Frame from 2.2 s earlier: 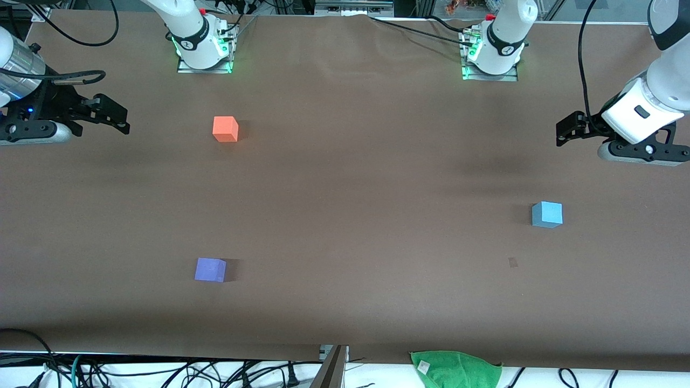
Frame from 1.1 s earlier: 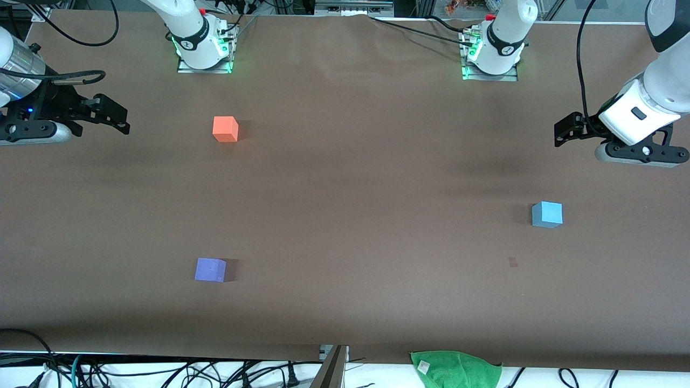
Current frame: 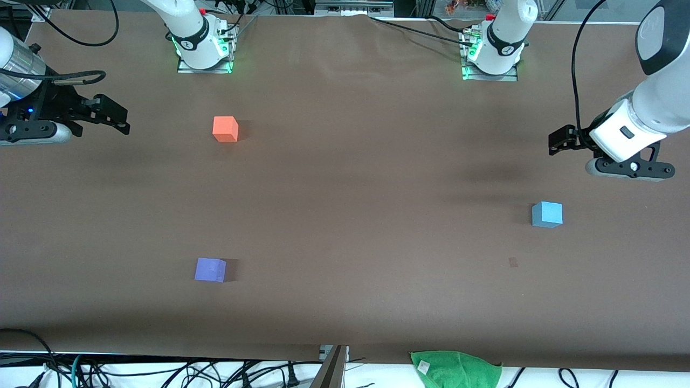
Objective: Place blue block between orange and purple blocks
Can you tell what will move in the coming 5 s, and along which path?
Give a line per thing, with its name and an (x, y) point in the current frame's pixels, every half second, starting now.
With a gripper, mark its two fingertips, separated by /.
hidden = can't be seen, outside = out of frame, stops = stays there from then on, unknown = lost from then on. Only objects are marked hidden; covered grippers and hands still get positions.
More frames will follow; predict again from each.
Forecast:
light blue block: (547, 214) (547, 214) (547, 214) (547, 214) (547, 214) (546, 215) (541, 216) (515, 218) hidden hidden hidden
robot's left gripper: (552, 151)/(593, 155) (565, 188)/(605, 189) (549, 214)/(583, 215) (538, 221)/(568, 226) (536, 213)/(564, 219) (533, 209)/(559, 215) (539, 212)/(556, 216) (501, 209)/(519, 216) (409, 192)/(427, 196) (350, 183)/(367, 185) (343, 184)/(368, 187)
robot's right gripper: (83, 132)/(126, 130) (84, 133)/(126, 131) (84, 133)/(127, 131) (85, 133)/(127, 132) (85, 134)/(127, 132) (85, 134)/(127, 132) (84, 134)/(126, 132) (83, 134)/(126, 132) (83, 135)/(126, 133) (92, 142)/(133, 140) (100, 161)/(140, 156)

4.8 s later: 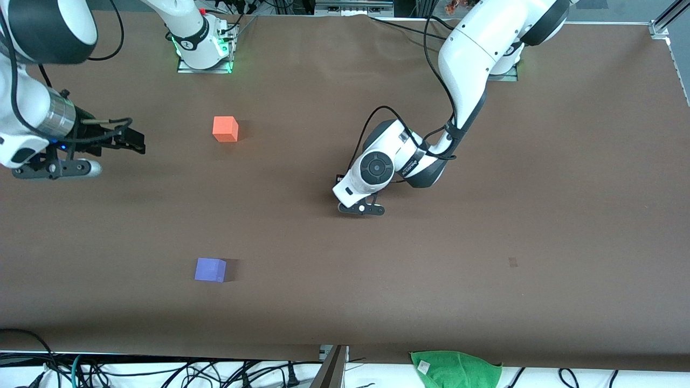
light blue block: hidden hidden (356, 188) (356, 188) (356, 188) (356, 188) (356, 188) (341, 189) (285, 196) (233, 202) (214, 188)
robot's left gripper: (347, 184)/(364, 186) (341, 184)/(370, 187) (389, 179)/(424, 179) (482, 190)/(523, 194) (540, 194)/(582, 197) (551, 169)/(594, 172) (548, 144)/(590, 147) (549, 135)/(592, 137) stops
robot's right gripper: (102, 152)/(141, 149) (104, 166)/(142, 160) (160, 179)/(196, 175) (262, 187)/(294, 191) (319, 191)/(349, 196) (338, 185)/(367, 189) (340, 186)/(368, 188) (342, 191)/(362, 192) (298, 211)/(316, 210) (219, 202)/(238, 201) (204, 189)/(221, 189)

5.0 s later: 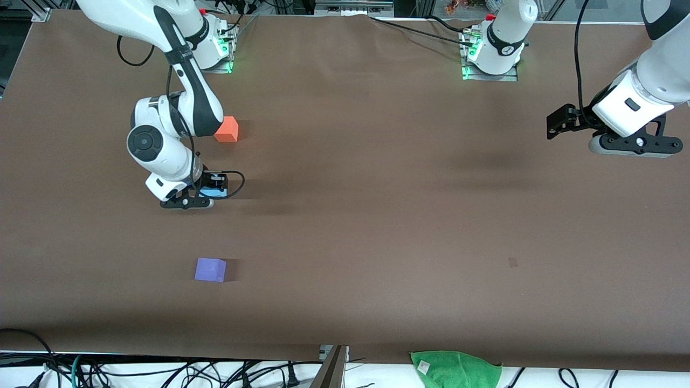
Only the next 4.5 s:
robot's right gripper: (204, 189)/(220, 189) (207, 192)/(224, 193) (206, 193)/(228, 193) (202, 195)/(231, 196) (171, 175)/(203, 175) (126, 134)/(165, 130) (103, 132)/(143, 126) (91, 132)/(132, 126) stops

